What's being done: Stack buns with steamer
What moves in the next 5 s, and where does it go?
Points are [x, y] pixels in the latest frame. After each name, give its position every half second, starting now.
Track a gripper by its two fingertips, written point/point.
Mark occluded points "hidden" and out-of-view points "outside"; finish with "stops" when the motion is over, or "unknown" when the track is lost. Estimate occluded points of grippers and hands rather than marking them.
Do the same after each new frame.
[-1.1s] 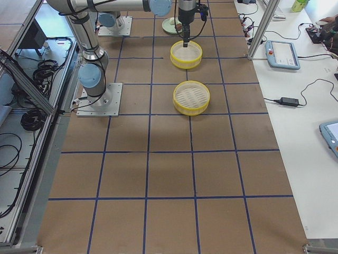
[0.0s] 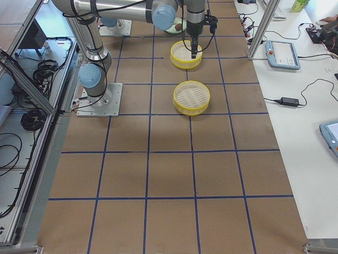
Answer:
yellow steamer tray: [191, 98] [191, 98] [191, 98] [191, 98] [191, 98] [192, 98] [194, 97] [196, 93] [199, 75] [200, 59] [194, 50]
white bun: hidden hidden hidden [173, 22] [182, 22] [190, 23] [190, 36] [189, 47] hidden hidden hidden
left gripper: outside outside outside [175, 22]/[176, 19] [184, 22]/[184, 19] [192, 23]/[192, 20] [191, 35]/[191, 32] [189, 44]/[189, 41] [188, 31]/[188, 28] [186, 22]/[187, 19] outside
right gripper: [193, 59]/[193, 56] [193, 79]/[193, 76] [193, 99]/[193, 96] [193, 120]/[193, 116] [194, 116]/[194, 113] [195, 113]/[195, 110] [197, 111]/[197, 109] [199, 107]/[199, 105] [199, 88]/[199, 86] [198, 71]/[198, 69] [191, 61]/[191, 59]

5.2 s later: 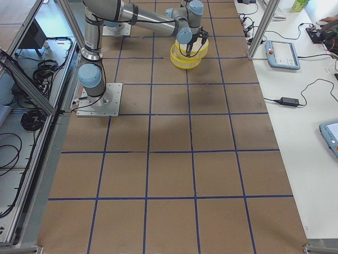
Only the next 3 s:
right gripper: [188, 57]/[188, 55] [187, 57]/[187, 55] [185, 57]/[185, 55] [184, 58]/[184, 56] [183, 55]/[184, 52] [184, 49]/[184, 46] [184, 44]/[184, 42]

